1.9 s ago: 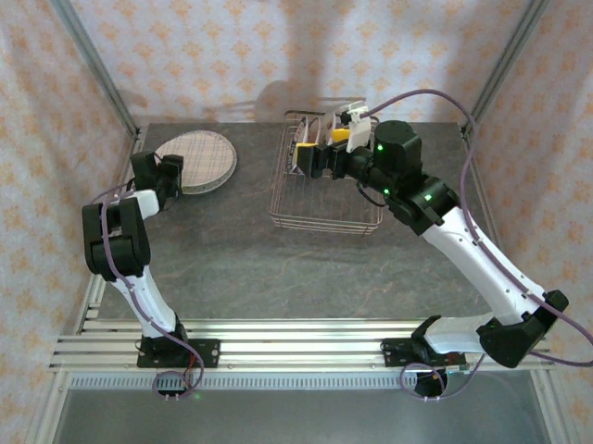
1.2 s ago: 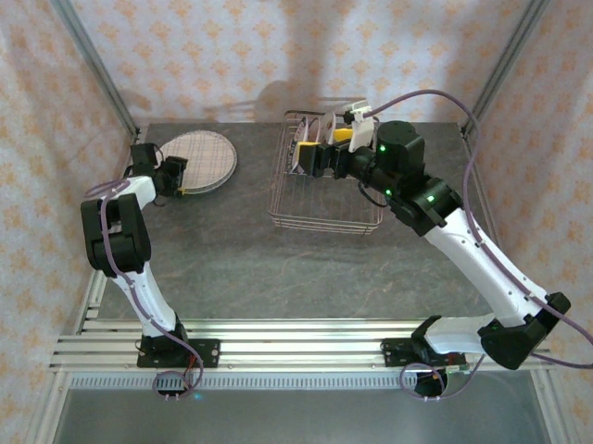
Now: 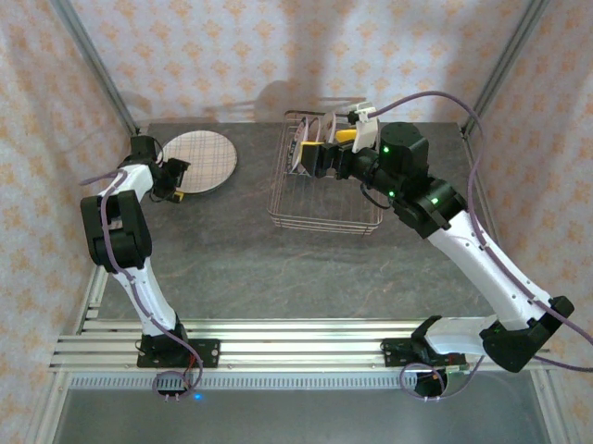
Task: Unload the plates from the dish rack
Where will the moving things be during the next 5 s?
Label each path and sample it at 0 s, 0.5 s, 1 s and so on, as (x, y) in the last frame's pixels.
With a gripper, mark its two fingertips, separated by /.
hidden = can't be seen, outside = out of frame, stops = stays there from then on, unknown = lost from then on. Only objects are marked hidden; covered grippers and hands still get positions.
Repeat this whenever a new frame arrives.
watermelon pattern plate: (322, 144) (322, 144) (322, 144) (322, 144) (322, 144) (322, 144) (322, 144) (324, 144) (325, 143) (335, 135) (349, 125)
robot's left gripper: (182, 193)/(187, 172) (179, 194)/(185, 171) (195, 160)/(209, 136) (243, 167)/(265, 154) (244, 176)/(269, 171) (229, 171)/(257, 166) (229, 171)/(256, 166) (229, 172)/(256, 166) (231, 172)/(258, 166) (233, 172)/(260, 165) (242, 170)/(268, 165)
robot's right gripper: (303, 146)/(336, 136) (322, 132)/(357, 131) (332, 116)/(358, 124) (328, 125)/(345, 130) (326, 136)/(337, 139) (326, 139)/(332, 140) (330, 137)/(333, 138) (332, 136)/(335, 137) (337, 136)/(339, 136) (343, 126)/(345, 126) (358, 114)/(360, 115)

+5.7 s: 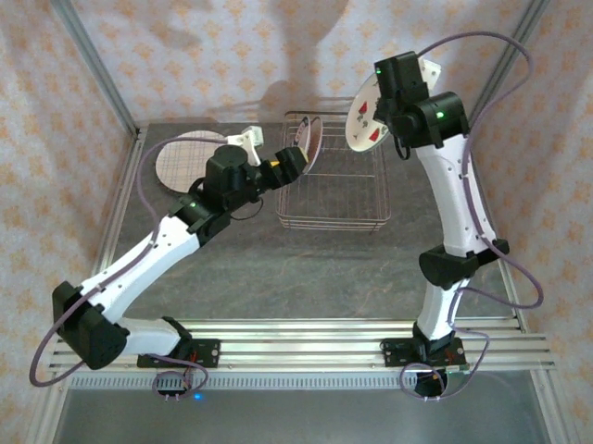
watermelon pattern plate: (370, 111) (376, 123) (367, 137) (359, 140) (355, 144) (332, 145) (304, 146) (265, 165) (236, 194) (227, 219) (230, 225)
robot's left gripper: (281, 164)/(303, 154) (321, 168)/(333, 151) (336, 167)/(343, 153) (337, 154)/(338, 153) (334, 157)/(335, 155) (318, 164)/(318, 162) (286, 163)/(287, 161) (247, 182)/(247, 180) (221, 213)/(222, 211) (215, 239)/(215, 237) (218, 250)/(219, 248)
robot's right gripper: (400, 107)/(402, 108) (410, 127)/(412, 128) (398, 140)/(399, 141) (392, 147)/(394, 148) (389, 142)/(396, 150) (397, 130)/(412, 145) (361, 152)/(387, 149) (340, 159)/(374, 143) (334, 161)/(367, 145) (330, 165)/(361, 147) (325, 167)/(355, 150)

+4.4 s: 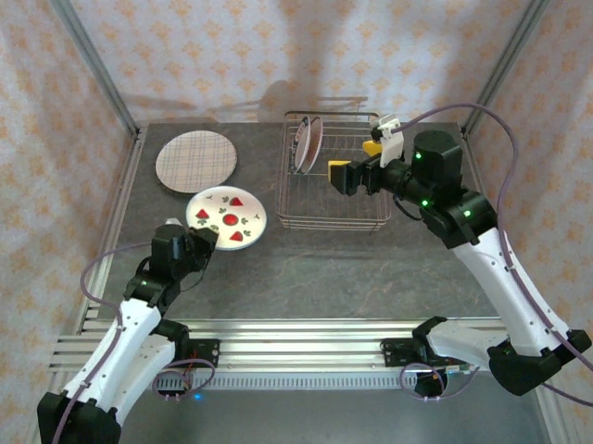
watermelon pattern plate: (226, 217) (229, 224) (232, 231) (233, 233) (235, 235) (236, 237) stops
robot's left gripper: (214, 235)/(215, 233) (217, 250)/(218, 248) (221, 248)/(222, 246) (223, 247)/(223, 245) (224, 248)/(225, 245) (221, 259)/(228, 246) (219, 266)/(228, 251) (218, 267)/(228, 251) (207, 263)/(221, 242) (212, 204)/(231, 187) (225, 171)/(250, 164)
robot's right gripper: (331, 164)/(363, 147) (326, 167)/(356, 150) (323, 168)/(353, 151) (322, 169)/(351, 152) (322, 170)/(351, 154) (321, 171)/(350, 156) (320, 171)/(349, 156) (318, 174)/(346, 158) (326, 143)/(358, 138) (320, 127)/(343, 132) (321, 134)/(334, 137)

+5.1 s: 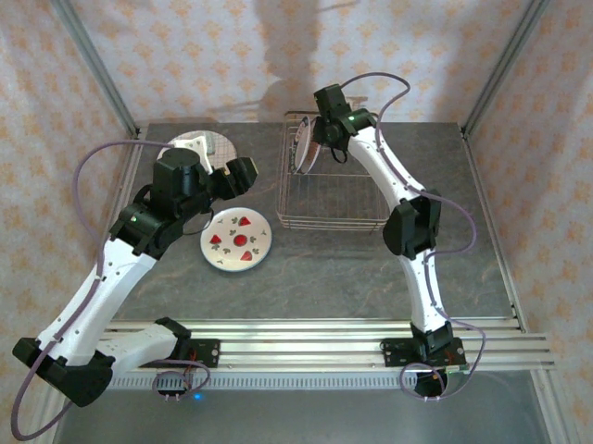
orange sunburst plate: (312, 145) (312, 145) (313, 145) (316, 144) (319, 137) (327, 127) (349, 112) (372, 114) (380, 132) (364, 144) (349, 149)
robot's left gripper: (225, 171)/(250, 164) (225, 171)/(250, 164) (223, 172)/(248, 165) (223, 173)/(248, 167) (224, 173)/(249, 166) (226, 167)/(251, 160) (233, 163)/(255, 155) (249, 160)/(268, 151) (283, 165)/(297, 153) (316, 179)/(325, 163) (323, 167)/(327, 156)
robot's right gripper: (321, 135)/(333, 138) (320, 138)/(328, 140) (320, 140)/(323, 141) (325, 139)/(326, 139) (329, 133)/(330, 133) (341, 123)/(342, 123) (364, 106)/(365, 106) (394, 110)/(395, 110) (407, 136)/(409, 137) (389, 151)/(389, 152) (373, 154)/(374, 155)

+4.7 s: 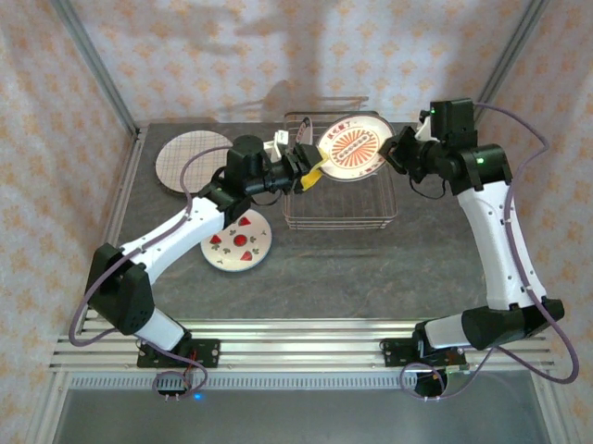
orange sunburst plate: (356, 147) (344, 150) (321, 150) (297, 151) (268, 167) (243, 211) (234, 229) (233, 231) stops
robot's left gripper: (321, 171)/(327, 157) (324, 165)/(326, 158) (323, 162)/(324, 161) (306, 166)/(306, 165) (250, 184)/(251, 183) (229, 229)/(229, 229) (222, 245)/(223, 244) (224, 245)/(224, 244) (226, 244)/(226, 243) stops
robot's right gripper: (381, 152)/(382, 153) (370, 156)/(370, 157) (367, 155)/(369, 159) (373, 150)/(385, 163) (358, 157)/(381, 157) (334, 181)/(358, 166) (323, 193)/(344, 175) (320, 194)/(341, 176) (318, 195)/(339, 177) (318, 195)/(338, 178) (315, 198)/(335, 180)

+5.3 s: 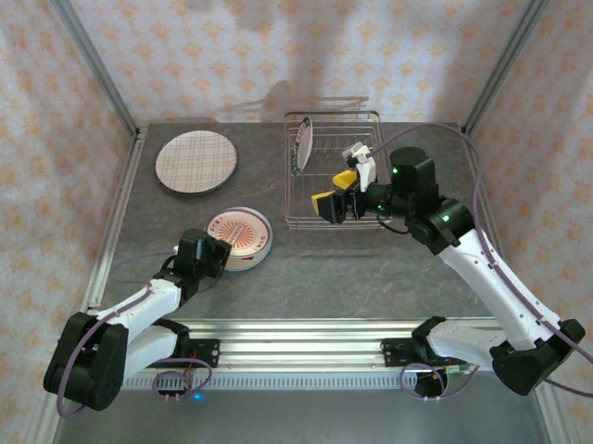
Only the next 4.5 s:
robot's left gripper: (229, 247)/(229, 247) (226, 255)/(229, 247) (225, 259)/(231, 247) (224, 260)/(232, 246) (223, 263)/(233, 248) (221, 266)/(232, 251) (216, 271)/(232, 249) (209, 249)/(228, 225) (209, 204)/(229, 186) (195, 186)/(216, 175)
robot's right gripper: (314, 199)/(333, 181) (314, 200)/(333, 183) (312, 200)/(332, 183) (312, 200)/(332, 183) (312, 200)/(332, 183) (312, 198)/(333, 182) (318, 182)/(343, 171) (313, 132)/(337, 136) (304, 137)/(319, 139) (303, 141)/(314, 143)

